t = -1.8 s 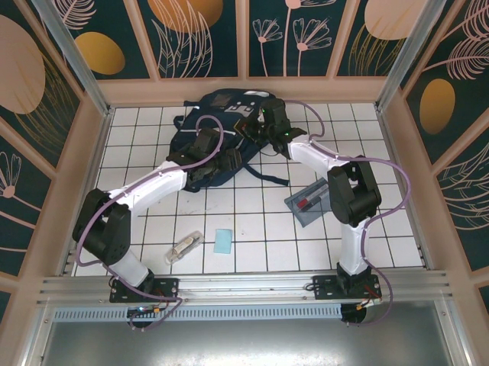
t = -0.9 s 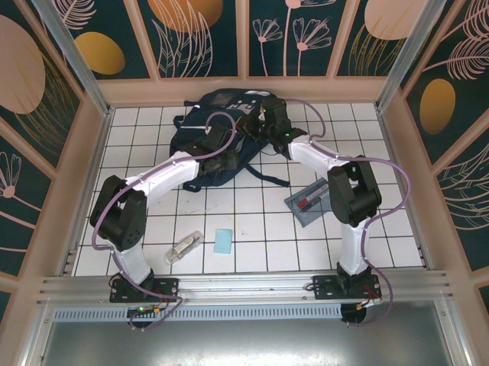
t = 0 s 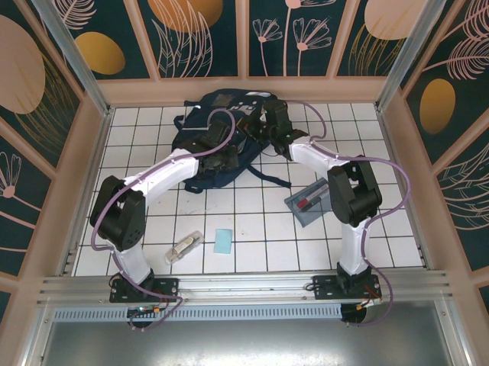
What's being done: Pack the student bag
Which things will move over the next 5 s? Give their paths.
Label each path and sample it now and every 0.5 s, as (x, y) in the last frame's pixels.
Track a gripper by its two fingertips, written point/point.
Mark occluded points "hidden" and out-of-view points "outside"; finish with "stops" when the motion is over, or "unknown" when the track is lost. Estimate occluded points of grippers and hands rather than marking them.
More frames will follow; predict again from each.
navy blue backpack: (222, 139) (223, 139) (223, 139) (224, 139) (230, 139) (243, 139) (246, 140) (244, 140) (245, 140) (234, 140) (238, 142)
robot's left gripper: (231, 158)/(231, 158) (231, 156)/(231, 156) (228, 157)/(228, 157) (221, 160)/(221, 160) (225, 158)/(225, 158) (253, 152)/(253, 152) (257, 155)/(257, 155) (245, 158)/(245, 158) (204, 160)/(204, 160) (229, 160)/(229, 160) (267, 152)/(267, 152)
robot's right gripper: (239, 125)/(239, 125) (239, 124)/(239, 124) (242, 131)/(242, 131) (241, 131)/(242, 131) (246, 129)/(253, 134) (260, 140)/(268, 151) (258, 144)/(263, 155) (258, 149)/(259, 149) (261, 152)/(261, 152) (268, 130)/(274, 136) (278, 128)/(288, 139)

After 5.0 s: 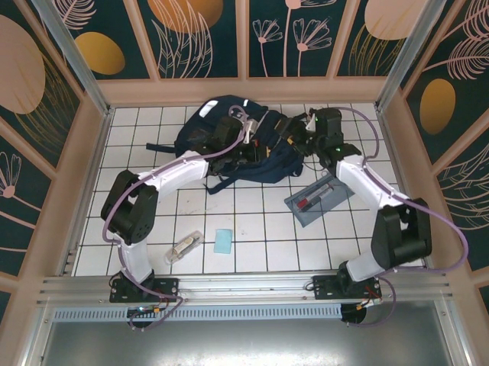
robot's left gripper: (266, 152)/(266, 152) (267, 155)/(267, 155) (253, 161)/(253, 161) (209, 160)/(209, 160) (235, 164)/(251, 165) (238, 167)/(252, 157) (240, 167)/(247, 150) (246, 165)/(251, 151) (247, 155)/(248, 153) (247, 152)/(248, 150) (246, 150)/(246, 147)
robot's right gripper: (277, 128)/(288, 138) (266, 143)/(275, 154) (266, 148)/(266, 149) (270, 149)/(270, 149) (267, 147)/(268, 148) (267, 147)/(268, 148) (270, 148)/(270, 149) (268, 148)/(269, 149) (267, 152)/(277, 161) (267, 145)/(279, 153) (265, 147)/(274, 156)

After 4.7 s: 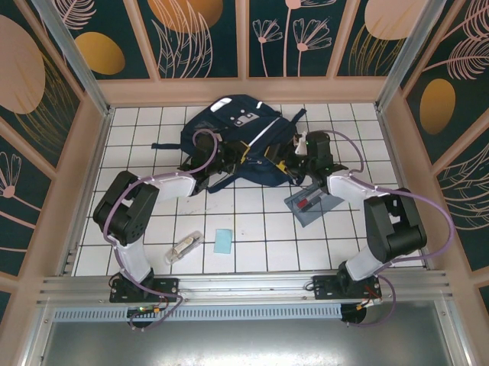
robot's left gripper: (246, 150)/(247, 148) (245, 150)/(245, 148) (245, 151)/(246, 149) (245, 147)/(247, 143) (233, 155)/(245, 155) (237, 164)/(249, 166) (245, 158)/(254, 158) (245, 161)/(245, 161) (239, 162)/(240, 162) (235, 161)/(235, 161) (208, 163)/(212, 162)
robot's right gripper: (266, 154)/(277, 163) (265, 143)/(276, 152) (263, 137)/(271, 145) (258, 139)/(258, 140) (252, 133)/(253, 134) (251, 133)/(252, 134) (251, 131)/(251, 132) (252, 133)/(252, 135) stops

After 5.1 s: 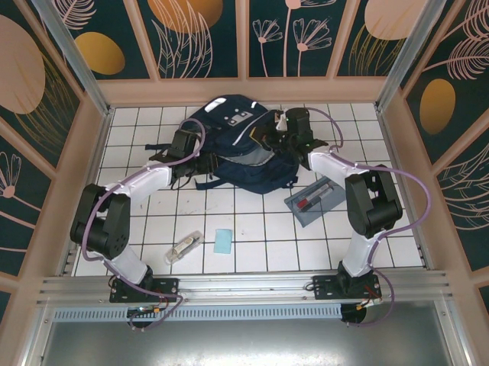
navy blue backpack: (238, 144) (237, 143) (236, 143) (236, 143) (241, 143) (245, 145) (249, 148) (249, 149) (243, 148) stops
grey mesh pencil pouch: (319, 198) (319, 198) (319, 198) (319, 198) (319, 198) (319, 199) (319, 200) (319, 197) (314, 189) (314, 191) (310, 180)
robot's left gripper: (201, 165)/(213, 163) (214, 134)/(239, 141) (224, 132)/(248, 144) (235, 132)/(248, 139) (243, 137)/(245, 138) (247, 134)/(249, 135) (246, 136)/(248, 137) (239, 135)/(242, 136) (231, 136)/(233, 137) (230, 136)/(232, 136) (227, 134)/(230, 134)
robot's right gripper: (251, 134)/(252, 135) (248, 126)/(249, 127) (247, 124)/(248, 126) (247, 124)/(248, 125) (255, 127)/(263, 135) (311, 158)/(323, 169) (312, 184)/(327, 195) (309, 188)/(324, 193) (306, 183)/(316, 182) (306, 185)/(312, 186) (313, 179)/(315, 180)

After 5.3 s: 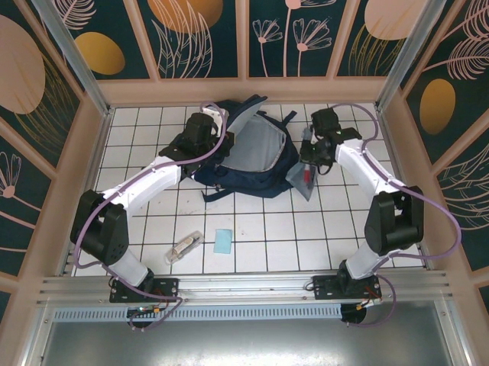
grey mesh pencil pouch: (305, 165) (266, 143) (261, 146) (256, 149) (251, 152) (244, 150) (241, 149) hidden hidden hidden hidden
robot's left gripper: (228, 135)/(230, 135) (231, 137)/(233, 137) (231, 136)/(233, 136) (230, 136)/(233, 136) (234, 139)/(236, 139) (232, 136)/(234, 136) (239, 134)/(242, 133) (227, 128)/(248, 125) (196, 156)/(216, 145) (205, 179)/(213, 160) (210, 176)/(212, 158)
robot's right gripper: (305, 159)/(308, 160) (264, 136)/(267, 136) (247, 142)/(253, 143) (269, 139)/(278, 142) (253, 144)/(256, 146) (230, 139)/(232, 141) (261, 135)/(266, 137) (244, 175)/(252, 176) (238, 176)/(247, 178) (246, 167)/(258, 171) (246, 166)/(259, 171)

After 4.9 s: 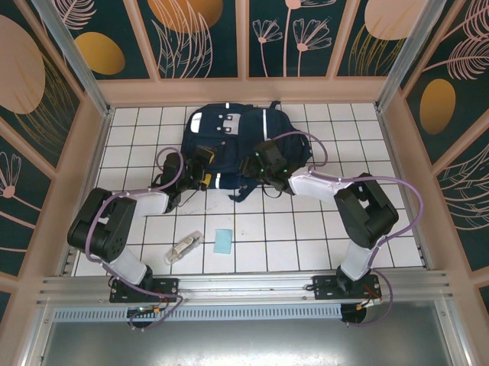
navy blue backpack: (244, 147) (244, 144) (248, 141) (248, 142) (248, 142) (249, 143) (249, 143) (248, 141) (250, 140) (253, 142) (248, 142)
robot's left gripper: (210, 174)/(212, 156) (212, 173)/(213, 166) (216, 161)/(216, 161) (218, 158)/(218, 158) (219, 157)/(219, 157) (218, 159)/(218, 159) (218, 159)/(218, 159) (215, 158)/(215, 158) (212, 140)/(212, 140) (210, 143)/(216, 124) (220, 160)/(224, 143)
robot's right gripper: (246, 166)/(259, 171) (247, 166)/(260, 170) (248, 166)/(259, 169) (244, 160)/(252, 163) (245, 164)/(253, 167) (251, 164)/(254, 165) (267, 163)/(269, 163) (293, 163)/(295, 163) (278, 173)/(279, 173) (247, 177)/(247, 177) (232, 167)/(232, 167)

